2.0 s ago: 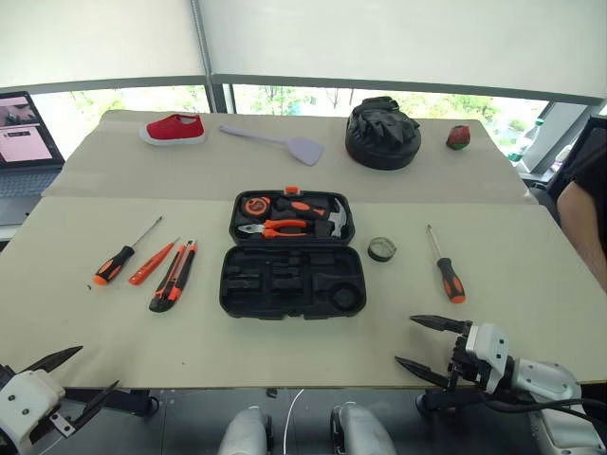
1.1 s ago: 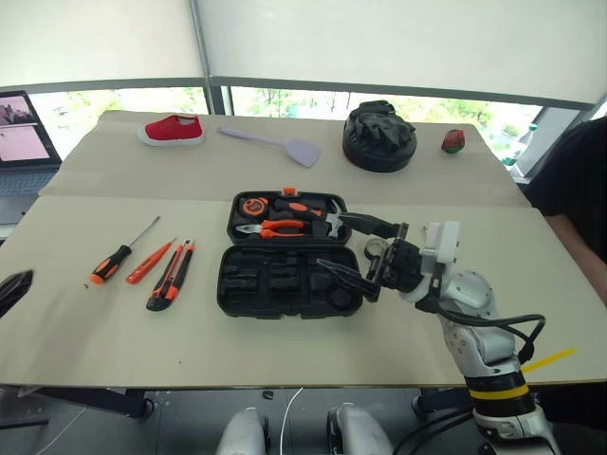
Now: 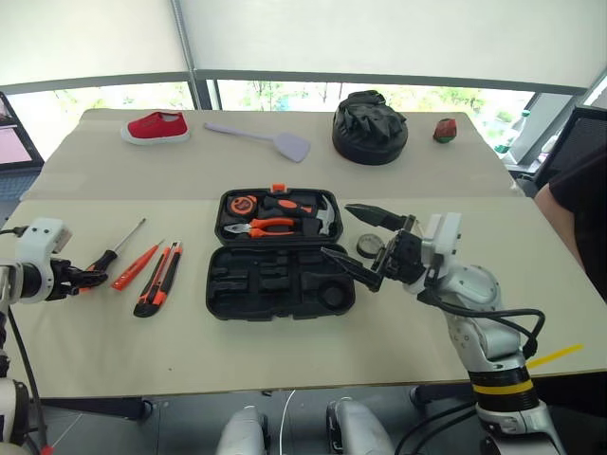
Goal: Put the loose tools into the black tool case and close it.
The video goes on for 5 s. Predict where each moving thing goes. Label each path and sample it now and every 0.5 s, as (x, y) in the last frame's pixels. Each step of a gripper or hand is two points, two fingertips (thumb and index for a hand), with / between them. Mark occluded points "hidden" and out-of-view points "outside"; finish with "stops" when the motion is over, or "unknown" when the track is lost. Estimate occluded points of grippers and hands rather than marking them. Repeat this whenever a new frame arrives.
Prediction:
black and orange screwdriver: (107, 258) (147, 163) (280, 250) (267, 253) (275, 253) (273, 254) (273, 257) (274, 258) (268, 259) (272, 259) (262, 261)
black and orange screwdriver: (434, 264) (443, 265) (439, 264) (441, 264) (446, 266) (446, 266) (442, 268) (445, 268) (436, 264) (441, 266) (389, 230)
orange voltage tester pen: (137, 265) (145, 261) hidden hidden hidden hidden (150, 264) hidden (143, 268) (147, 266) (135, 272)
orange and black utility knife: (158, 280) (167, 275) (163, 278) (165, 277) (171, 274) hidden hidden (171, 278) (165, 281) (169, 280) (157, 285)
left gripper: (104, 272)/(108, 277) (131, 183)/(141, 196) (259, 250)/(257, 260) (254, 250)/(252, 259) (259, 246)/(255, 262) (278, 250)/(276, 255) (282, 256)/(281, 262) (240, 244)/(250, 266) (242, 282)/(249, 332) (253, 275)/(264, 326) (229, 255)/(251, 297)
right gripper: (344, 206)/(321, 248) (355, 224)/(333, 266) (379, 233)/(357, 277) (379, 234)/(356, 276) (375, 230)/(351, 273) (367, 231)/(343, 271) (367, 230)/(342, 270) (453, 260)/(420, 288) (480, 284)/(443, 298) (459, 275)/(436, 280) (388, 226)/(384, 239)

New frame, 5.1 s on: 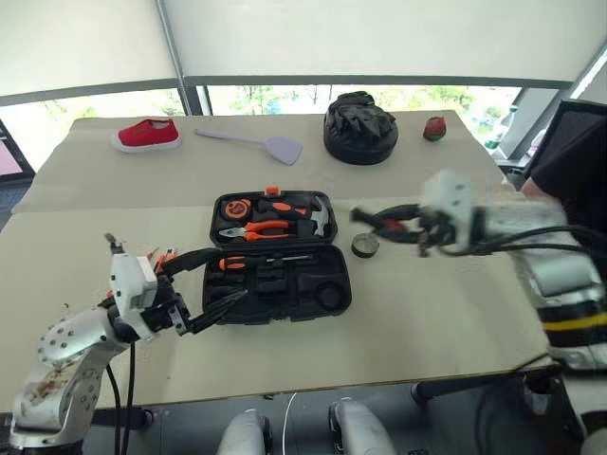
black and orange screwdriver: (377, 223) (308, 261) (303, 264) (301, 265) stops
orange voltage tester pen: (133, 273) (143, 267) (140, 268) (139, 268) (140, 268) (135, 271) (134, 271) (133, 272) (135, 271) (135, 264) (158, 260)
left gripper: (224, 251)/(249, 291) (181, 275)/(212, 308) (179, 271)/(210, 305) (182, 272)/(214, 306) (185, 274)/(217, 306) (175, 275)/(210, 304) (128, 277)/(168, 300) (92, 276)/(131, 290) (101, 270)/(133, 281) (124, 259)/(145, 268) (151, 255)/(160, 264)
right gripper: (374, 215)/(373, 230) (323, 253)/(325, 267) (319, 245)/(319, 264) (307, 233)/(305, 256) (285, 253)/(285, 258) (281, 243)/(281, 249) (306, 223)/(303, 237) (332, 220)/(321, 256) (344, 221)/(329, 268) (344, 222)/(328, 269) (351, 223)/(334, 268)

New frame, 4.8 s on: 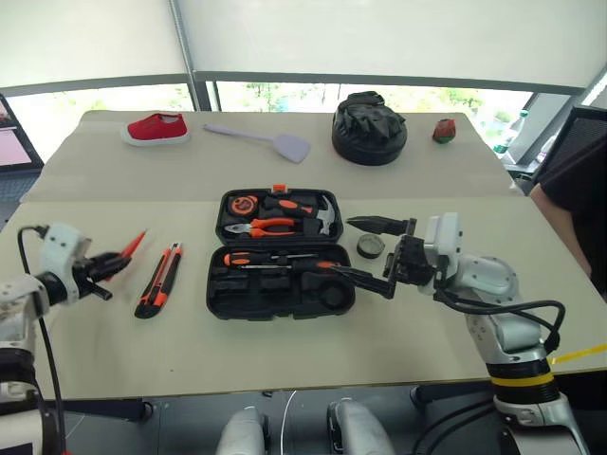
orange voltage tester pen: (125, 256) (223, 267) (249, 274) (254, 275) stops
left gripper: (121, 254)/(132, 259) (211, 258)/(216, 273) (238, 266)/(240, 280) (245, 269)/(246, 281) (257, 263)/(254, 289) (267, 240)/(273, 258) (268, 269)/(266, 273) (264, 275)/(263, 279) (233, 289)/(238, 293) (83, 324)/(119, 328) (94, 296)/(132, 301)
right gripper: (346, 221)/(329, 266) (360, 227)/(345, 272) (359, 228)/(342, 272) (355, 228)/(339, 270) (352, 227)/(336, 271) (350, 230)/(333, 272) (350, 229)/(334, 270) (353, 230)/(335, 271) (357, 235)/(339, 276) (362, 251)/(348, 293) (354, 245)/(340, 291)

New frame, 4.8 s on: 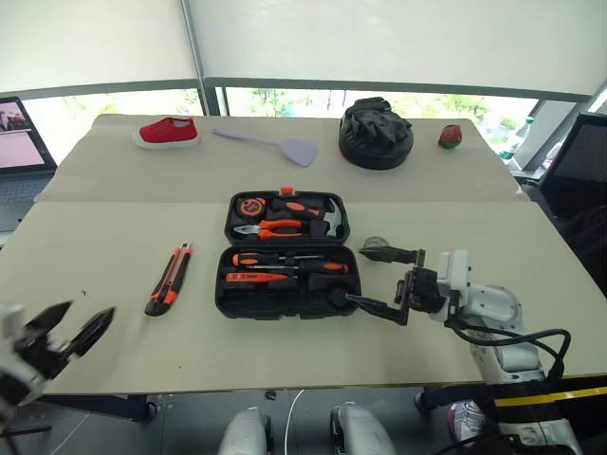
orange and black utility knife: (169, 281) (166, 282) (176, 270) (226, 271) (272, 297) (267, 295) (273, 294) (277, 295) (278, 300) stops
left gripper: (72, 301)/(115, 307) (127, 288)/(158, 291) (173, 265)/(193, 273) (223, 261)/(231, 279) (264, 288)/(263, 308) (261, 287)/(261, 307) (269, 284)/(267, 307) (282, 269)/(280, 300) (293, 252)/(292, 284) (295, 271)/(294, 291) (297, 290)/(296, 297)
right gripper: (358, 250)/(344, 296) (348, 238)/(334, 283) (347, 231)/(332, 277) (364, 240)/(349, 286) (381, 250)/(366, 295) (382, 249)/(366, 293) (377, 250)/(362, 294) (375, 250)/(360, 293) stops
human hand: outside outside outside outside outside (572, 254)/(578, 272) (557, 211)/(555, 223) (563, 186)/(552, 192) (560, 201)/(552, 208) outside outside

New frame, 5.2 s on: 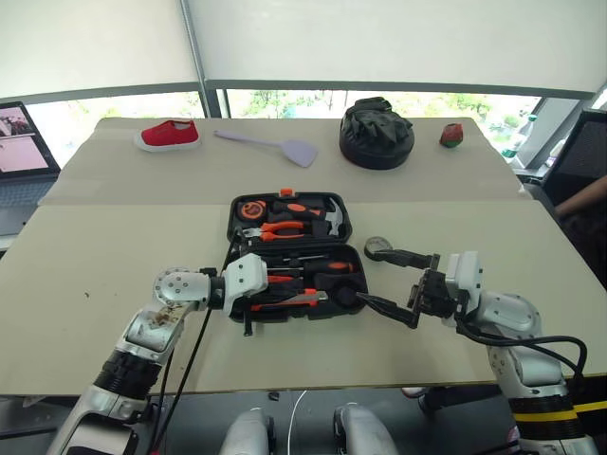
black tape roll: (377, 248) (377, 248) (377, 248) (371, 247) (374, 246) (374, 252) (365, 266) (355, 280) (348, 290) (346, 295) (344, 300)
left gripper: (299, 292)/(297, 296) (296, 295)/(294, 299) (293, 298)/(291, 303) (231, 266)/(245, 293) (220, 254)/(239, 293) (235, 261)/(252, 304) (238, 272)/(252, 315) (240, 283)/(253, 326) (230, 276)/(244, 312) (210, 257)/(217, 276) (204, 253)/(206, 257)
right gripper: (374, 253)/(356, 294) (383, 255)/(364, 294) (392, 257)/(372, 295) (416, 246)/(398, 283) (395, 246)/(386, 277) (371, 257)/(367, 277) (361, 270)/(358, 288) (352, 284)/(350, 299) (350, 282)/(349, 296) (357, 260)/(355, 268) (358, 248)/(357, 252)

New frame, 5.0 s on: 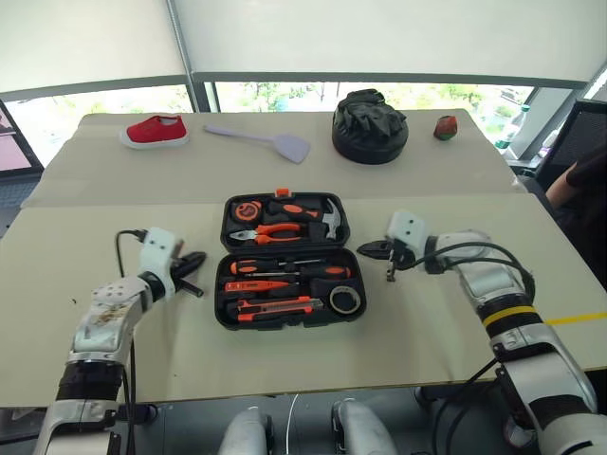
black and orange screwdriver: (271, 265) (277, 273) (279, 299) (280, 299) (280, 301) (283, 299) hidden hidden hidden hidden hidden
black and orange screwdriver: (306, 272) (312, 283) (316, 311) (318, 311) (317, 313) (320, 312) hidden hidden hidden hidden hidden
orange voltage tester pen: (259, 285) (263, 294) (264, 322) (265, 322) (264, 325) (267, 322) hidden hidden hidden hidden hidden
orange and black utility knife: (275, 308) (278, 318) (279, 351) (281, 351) (280, 354) (283, 351) hidden hidden hidden hidden hidden
black tape roll: (344, 300) (350, 316) (357, 347) (358, 348) (359, 350) (360, 348) hidden hidden hidden hidden hidden
black tool case: (288, 262) (293, 270) (297, 297) (298, 296) (298, 298) (301, 296) (304, 297) (307, 298) (304, 300) (297, 290) (294, 269)
left gripper: (204, 253)/(206, 257) (229, 256)/(230, 260) (229, 278)/(230, 282) (213, 263)/(214, 267) (238, 250)/(238, 256) (228, 261)/(229, 267) (200, 274)/(205, 282) (172, 286)/(181, 297) (214, 258)/(216, 262) (230, 265)/(230, 270) (224, 257)/(226, 261)
right gripper: (358, 248)/(357, 252) (357, 261)/(357, 264) (358, 281)/(358, 285) (377, 246)/(366, 259) (354, 252)/(354, 257) (366, 259)/(366, 266) (391, 270)/(388, 281) (416, 280)/(410, 295) (395, 330)/(395, 334) (345, 318)/(345, 322) (352, 266)/(352, 270)

